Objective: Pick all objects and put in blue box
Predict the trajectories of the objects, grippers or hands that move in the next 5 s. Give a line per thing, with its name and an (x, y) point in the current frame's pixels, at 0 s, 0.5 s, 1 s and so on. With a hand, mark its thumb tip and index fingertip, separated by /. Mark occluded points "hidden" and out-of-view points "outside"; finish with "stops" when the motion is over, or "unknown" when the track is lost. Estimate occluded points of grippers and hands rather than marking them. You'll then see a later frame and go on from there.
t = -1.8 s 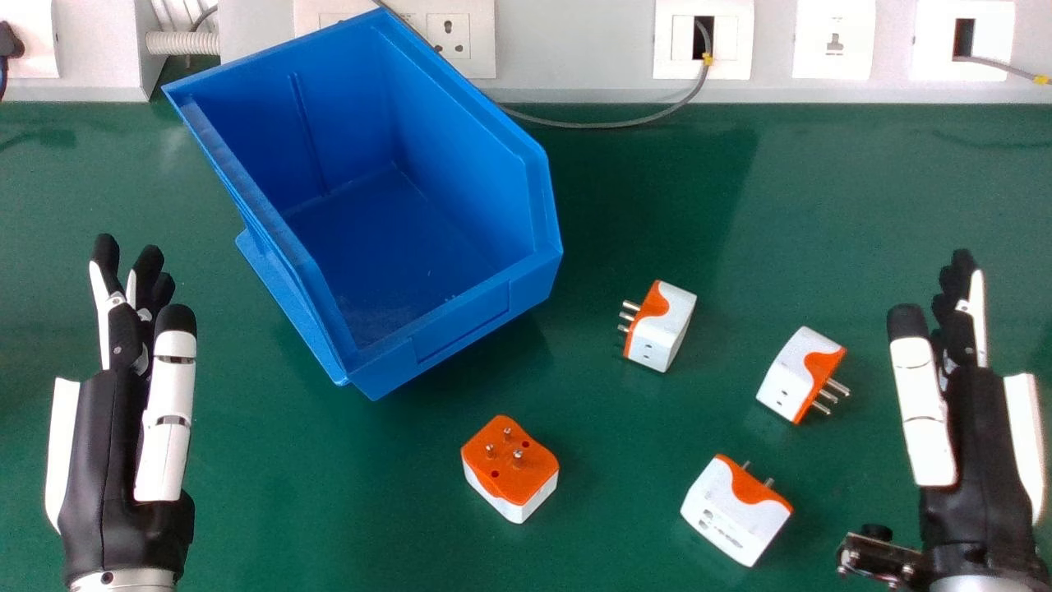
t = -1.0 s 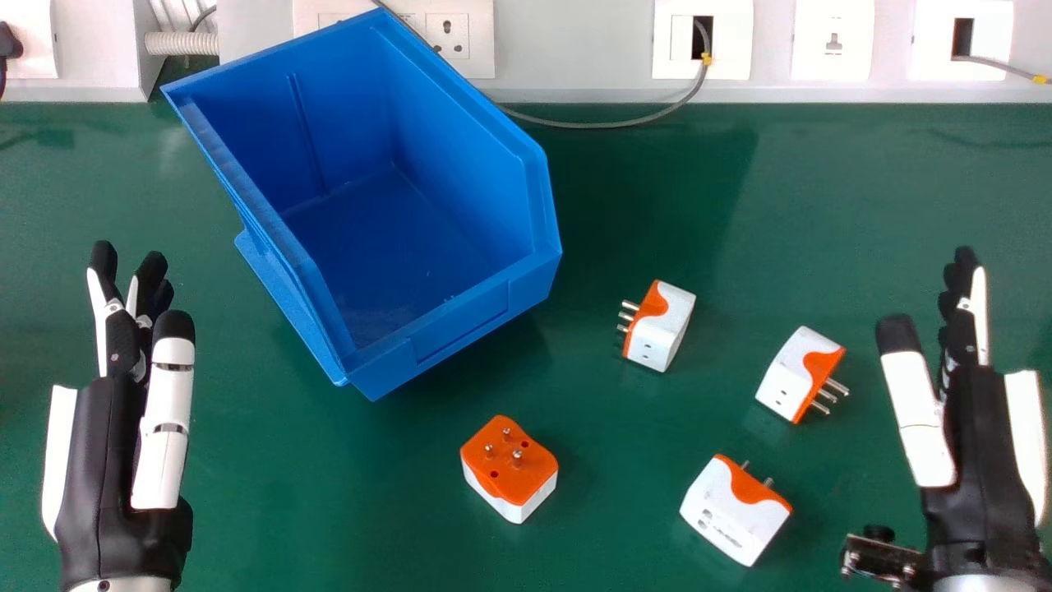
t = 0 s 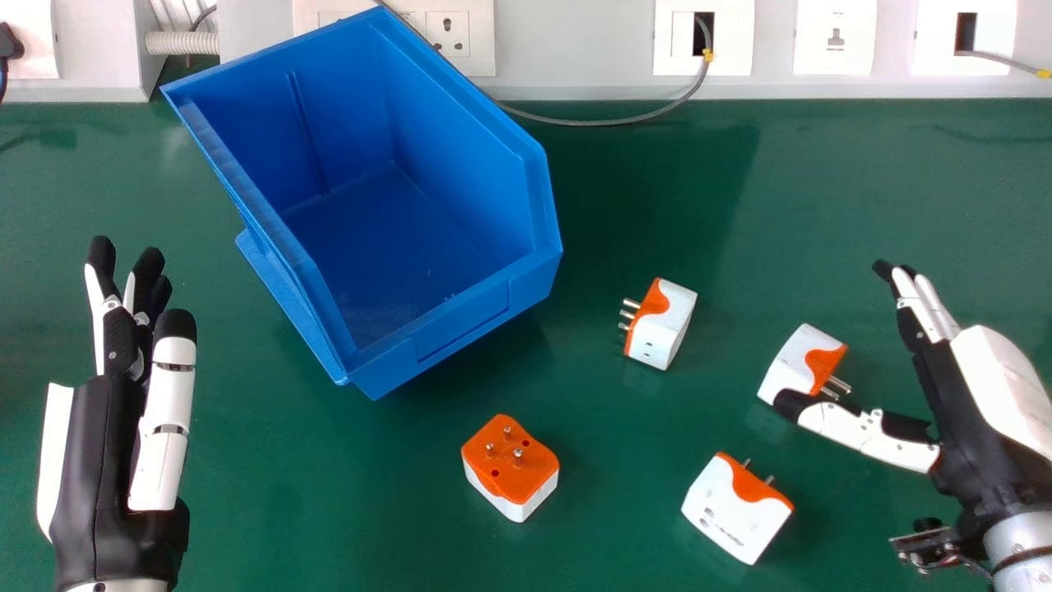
white and orange plug adapter: (802, 373) (802, 373) (802, 370) (803, 361) (804, 352) (794, 351) (793, 344) (800, 341) (809, 344) (812, 308) (702, 266)
left robot hand: (176, 316)/(102, 242) (173, 312)/(100, 239) (171, 309)/(97, 236) (171, 308)/(94, 235) (171, 307)/(90, 233) (172, 302)/(91, 227) (173, 297)/(95, 223) (174, 295)/(96, 222) (172, 296)/(94, 225) (169, 296)/(90, 224) (178, 297)/(100, 227)
right robot hand: (781, 400)/(878, 266) (773, 419)/(856, 294) (767, 426)/(842, 307) (767, 414)/(839, 298) (766, 401)/(837, 289) (755, 397)/(817, 299) (754, 384)/(804, 299) (763, 382)/(810, 297) (776, 395)/(809, 297) (780, 368)/(807, 255) (675, 336)/(689, 203)

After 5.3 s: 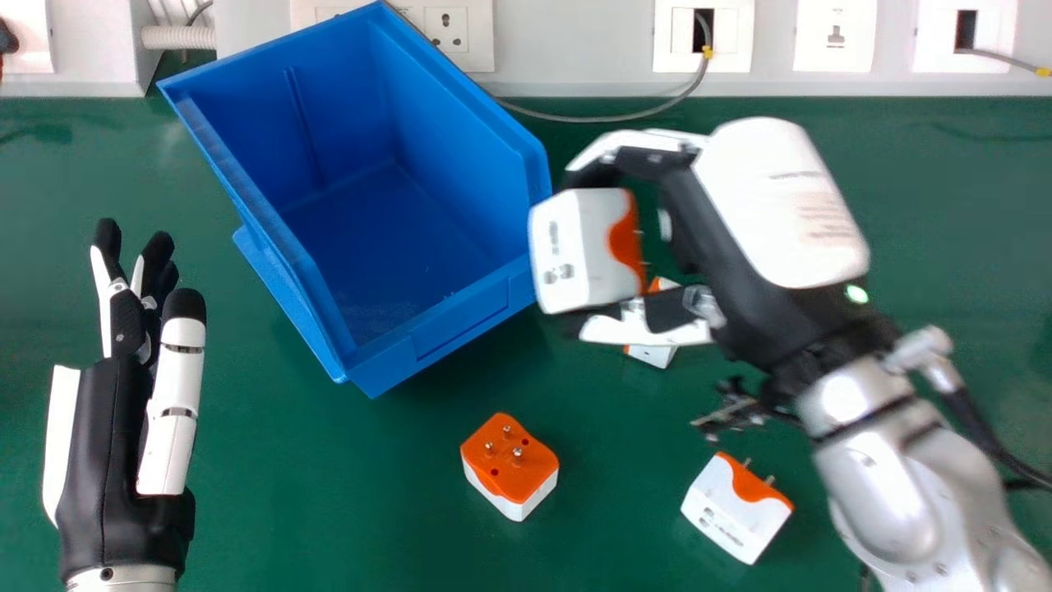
white and orange plug adapter: (587, 250) (460, 229) (386, 190) (368, 186) (375, 196) (383, 207) (374, 200) (362, 189) stops
left robot hand: (186, 294)/(108, 224) (187, 298)/(105, 224) (187, 303)/(107, 229) (193, 306)/(112, 231) (198, 308)/(114, 233) (203, 310)/(116, 235) (204, 302)/(120, 227) (204, 291)/(123, 216) (214, 288)/(131, 214) (217, 298)/(133, 224) (209, 293)/(122, 215)
right robot hand: (567, 327)/(567, 183) (449, 304)/(444, 163) (385, 263)/(362, 130) (370, 250)/(334, 111) (374, 250)/(327, 93) (377, 250)/(320, 74) (395, 262)/(343, 68) (417, 277)/(374, 65) (498, 334)/(503, 105) (626, 470)/(689, 266) (661, 549)/(705, 380)

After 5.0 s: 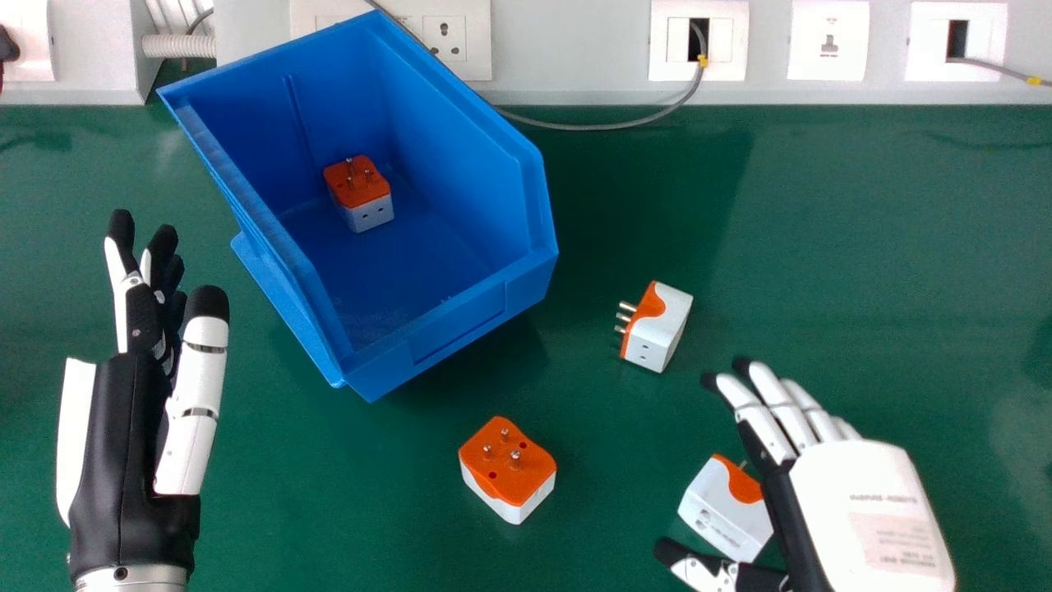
white and orange plug adapter: (736, 508) (736, 508) (734, 506) (724, 500) (725, 498) (730, 497) (736, 483) (742, 451) (748, 418) (630, 330) (470, 228)
left robot hand: (209, 293)/(122, 215) (207, 293)/(119, 214) (207, 290)/(117, 211) (202, 287)/(115, 211) (198, 283)/(112, 207) (196, 279)/(108, 203) (196, 276)/(107, 200) stops
right robot hand: (661, 549)/(705, 380) (679, 557)/(727, 407) (689, 547)/(737, 414) (681, 536)/(726, 410) (676, 532)/(717, 425) (671, 530)/(708, 444) (666, 515)/(703, 441) (659, 483)/(701, 405) (653, 451)/(699, 368) (542, 384)/(573, 286) (400, 292)/(409, 196)

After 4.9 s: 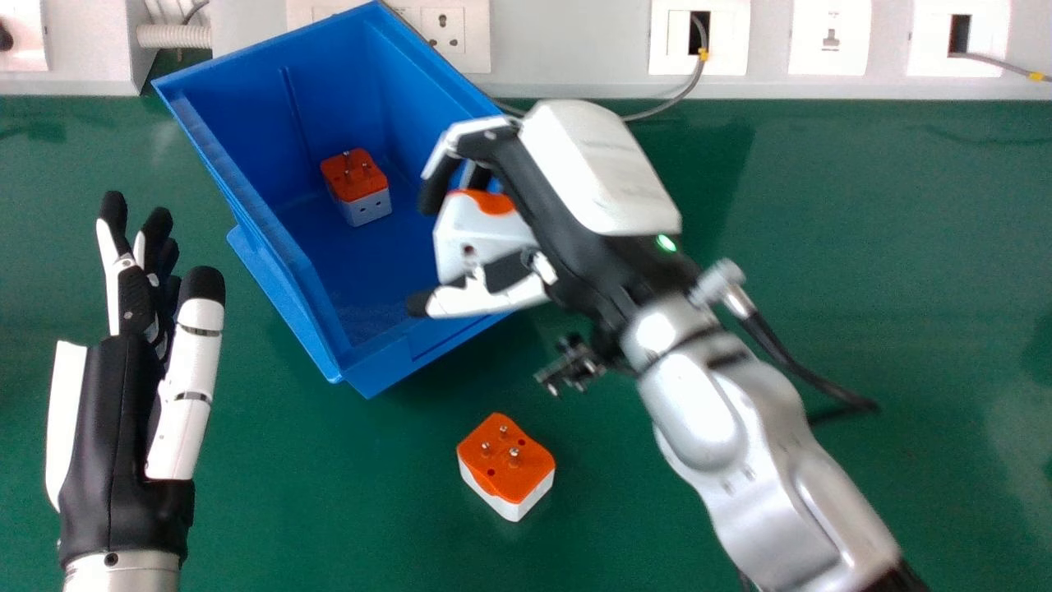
white and orange plug adapter: (488, 240) (396, 179) (363, 196) (330, 213) (303, 221) stops
left robot hand: (204, 273)/(113, 196) (201, 283)/(108, 207) (204, 277)/(110, 202) (208, 271)/(112, 197) (222, 277)/(129, 205) (231, 289)/(145, 221) (217, 289)/(130, 216) (214, 289)/(122, 211) (209, 289)/(117, 212) (207, 293)/(115, 212) (199, 295)/(107, 213)
right robot hand: (414, 304)/(427, 206) (342, 243)/(334, 159) (343, 235)/(313, 118) (343, 227)/(293, 77) (333, 221)/(278, 43) (349, 270)/(324, 71) (415, 399)/(417, 199) (464, 538)/(465, 362) (470, 562)/(467, 400) (465, 557)/(465, 405) (479, 552)/(475, 411)

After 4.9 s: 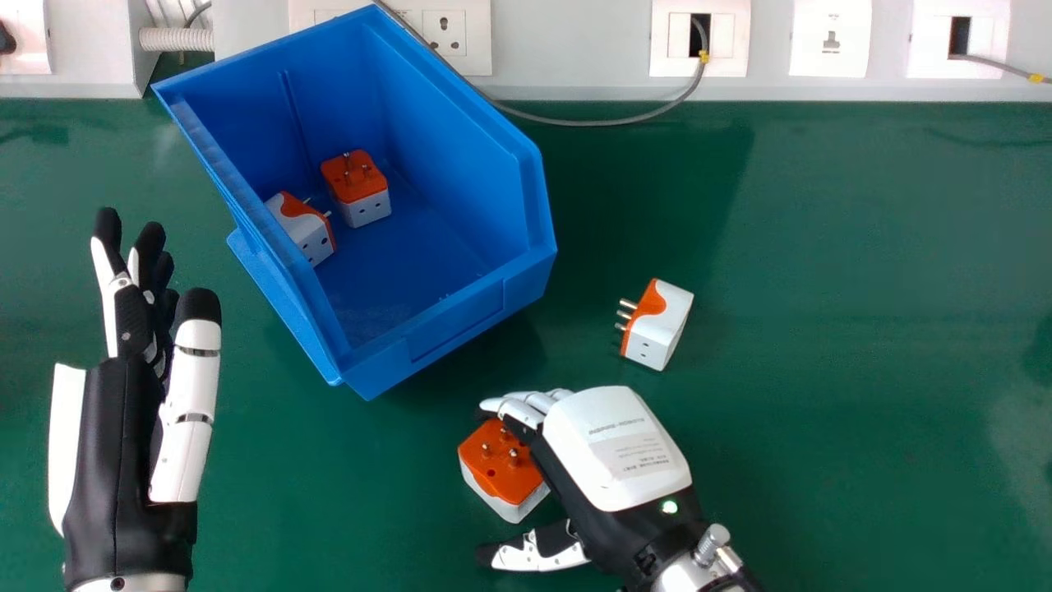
white and orange plug adapter: (508, 467) (501, 465) (504, 455) (524, 462) (537, 475) (546, 474) (539, 460) (526, 435) (513, 409) (500, 383) (433, 243)
left robot hand: (199, 294)/(107, 212) (197, 298)/(105, 215) (198, 293)/(106, 212) (202, 286)/(110, 207) (209, 276)/(110, 194) stops
right robot hand: (482, 556)/(477, 413) (470, 536)/(468, 403) (468, 513)/(468, 415) (465, 503)/(475, 421) (477, 511)/(491, 428) (485, 505)/(501, 423) (475, 492)/(491, 406) (459, 469)/(475, 378) (443, 446)/(459, 350) (427, 423)/(442, 322) (371, 284)/(369, 184)

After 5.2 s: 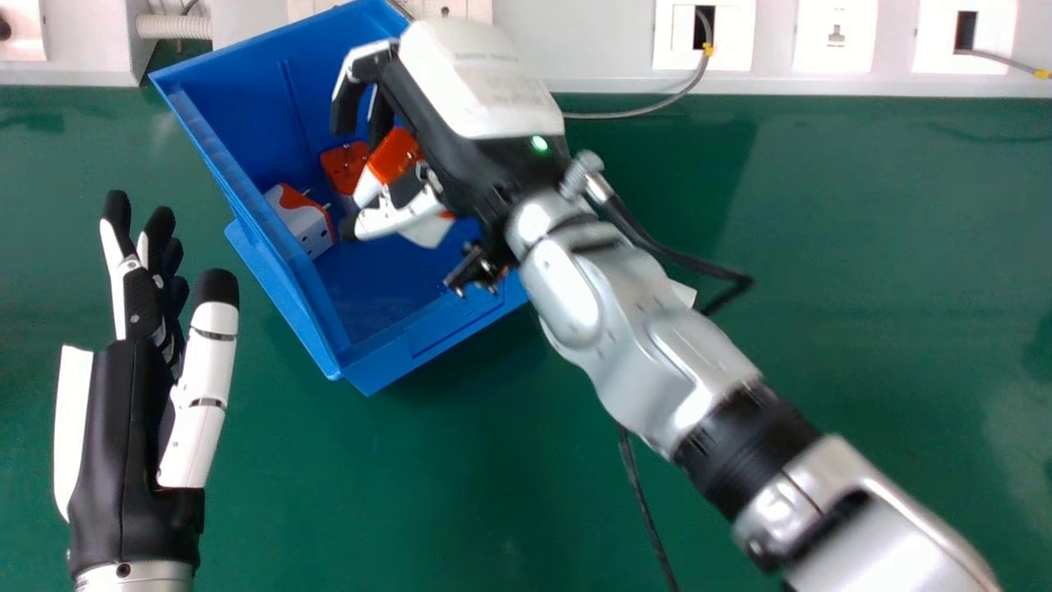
white and orange plug adapter: (406, 187) (388, 178) (343, 264) (365, 288) stops
left robot hand: (217, 276)/(117, 196) (225, 289)/(122, 215) (237, 296)/(134, 222) (239, 293)/(138, 218) (235, 288)/(138, 212) (229, 291)/(136, 215) (226, 285)/(133, 208) (225, 279)/(131, 199) (224, 272)/(129, 190) stops
right robot hand: (348, 229)/(340, 128) (335, 220)/(327, 132) (319, 187)/(327, 93) (257, 155)/(302, 0) (263, 132)/(320, 0) (335, 159)/(417, 8) (451, 259)/(524, 49) (519, 299)/(584, 123) (587, 339)/(644, 196) (630, 364)/(679, 243) (635, 366)/(675, 250)

